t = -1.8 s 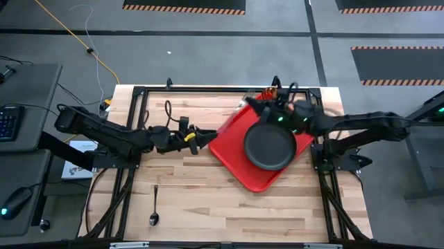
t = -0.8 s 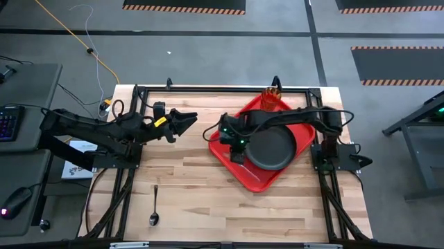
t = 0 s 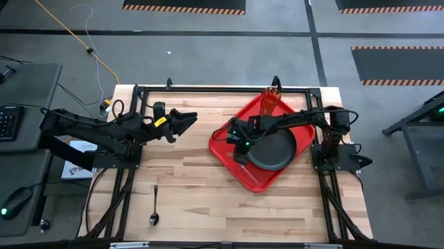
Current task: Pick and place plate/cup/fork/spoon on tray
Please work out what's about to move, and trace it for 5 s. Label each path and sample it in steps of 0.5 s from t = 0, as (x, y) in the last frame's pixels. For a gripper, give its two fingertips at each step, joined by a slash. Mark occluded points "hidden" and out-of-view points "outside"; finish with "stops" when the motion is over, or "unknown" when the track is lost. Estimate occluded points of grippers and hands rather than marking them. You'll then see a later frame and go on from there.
robot's left gripper: (197, 114)/(197, 118) (197, 113)/(197, 117) (197, 113)/(197, 117) (197, 113)/(197, 117) (197, 113)/(197, 117) (197, 113)/(197, 117) (197, 113)/(197, 117) (198, 117)/(198, 121) (198, 113)/(199, 117) (171, 183)/(172, 193) (152, 225)/(149, 236)
robot's right gripper: (233, 157)/(233, 157) (234, 154)/(234, 154) (234, 152)/(234, 152) (235, 153)/(235, 153) (234, 152)/(235, 151) (233, 153)/(236, 150) (230, 148)/(233, 144) (240, 145)/(242, 140) (257, 155)/(258, 152) (258, 158)/(259, 155) (258, 159)/(259, 155)

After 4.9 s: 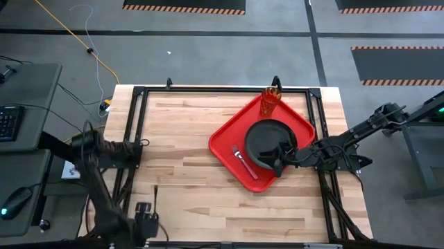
dark metal spoon: (155, 207) (155, 207) (167, 188) (182, 164) (196, 148) (210, 144) (218, 145) (218, 152) (218, 152) (215, 149) (220, 148)
robot's left gripper: (151, 225)/(149, 237) (155, 216)/(154, 226) (154, 215)/(154, 218) (170, 183)/(170, 184) (196, 146)/(196, 146) (202, 157)/(202, 157) (203, 157)/(203, 157) (202, 160)/(202, 160) (202, 160)/(202, 160) (201, 159)/(201, 159) (212, 165)/(212, 165)
robot's right gripper: (258, 159)/(259, 155) (258, 160)/(259, 157) (258, 160)/(260, 157) (257, 158)/(259, 155) (260, 151)/(258, 148) (261, 149)/(259, 147) (244, 147)/(244, 149) (240, 141)/(239, 143) stops

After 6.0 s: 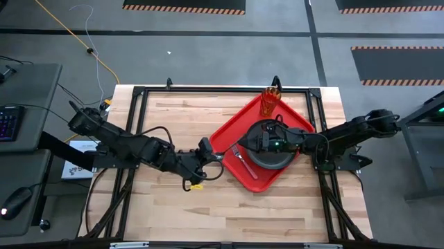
dark metal spoon: (229, 148) (229, 148) (230, 152) (230, 152) (230, 151) (234, 148) (248, 150) (249, 148) (245, 140) (231, 116) (216, 100)
robot's left gripper: (216, 159)/(216, 159) (218, 160)/(218, 160) (219, 161)/(219, 161) (218, 160)/(218, 160) (218, 162)/(218, 162) (220, 155)/(217, 160) (206, 135)/(206, 146) (211, 135)/(212, 145) (200, 122)/(199, 126) (199, 120)/(198, 122) (201, 106)/(199, 107)
robot's right gripper: (239, 142)/(238, 144) (239, 141)/(239, 142) (239, 138)/(239, 139) (240, 137)/(239, 139) (239, 138)/(239, 138) (242, 135)/(242, 135) (259, 137)/(259, 137) (266, 135)/(266, 135) (260, 130)/(260, 130) (250, 109)/(250, 109) (234, 94)/(234, 94)

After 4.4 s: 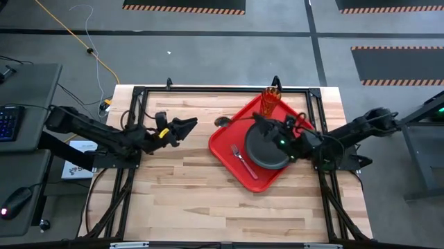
dark metal spoon: (234, 120) (217, 100) (212, 100) (209, 99) (216, 116) (227, 144) (238, 166) (238, 165) (239, 168) stops
robot's left gripper: (197, 119)/(197, 122) (201, 109)/(199, 110) (203, 103)/(202, 104) (201, 100)/(201, 100) (193, 95)/(193, 95) (202, 117)/(202, 117) (231, 159)/(231, 159) (231, 157)/(231, 157) (231, 161)/(231, 161) (227, 160)/(230, 162) (228, 155)/(232, 158)
robot's right gripper: (254, 113)/(254, 113) (237, 94)/(237, 94) (231, 93)/(231, 93) (230, 93)/(230, 93) (237, 95)/(239, 94) (261, 113)/(266, 109) (264, 116)/(269, 113) stops

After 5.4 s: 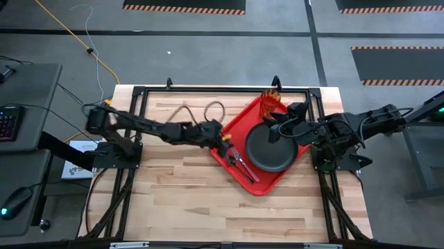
robot's left gripper: (230, 143)/(234, 147) (207, 105)/(209, 111) (188, 94)/(189, 101) (185, 91)/(185, 98) (185, 94)/(184, 101) (181, 124)/(180, 129) (169, 133)/(169, 133) (170, 138)/(170, 138) (170, 142)/(170, 142) (174, 140)/(174, 140) (175, 143)/(175, 143)
robot's right gripper: (263, 118)/(269, 115) (263, 121)/(269, 117) (262, 121)/(268, 117) (258, 123)/(263, 118) (257, 127)/(262, 121) (257, 127)/(262, 121) (257, 126)/(262, 121) (257, 126)/(262, 121) (256, 130)/(261, 124) (256, 132)/(261, 126) (258, 135)/(262, 129)

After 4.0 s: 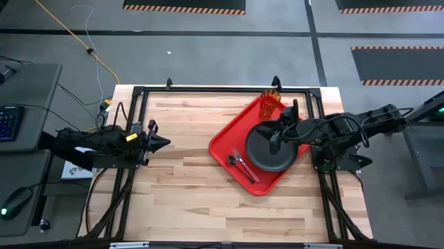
robot's right gripper: (256, 130)/(261, 124) (256, 132)/(261, 126) (258, 135)/(262, 129) (258, 135)/(262, 129) (280, 141)/(281, 141) (282, 140)/(282, 140) (280, 144)/(280, 144) stops

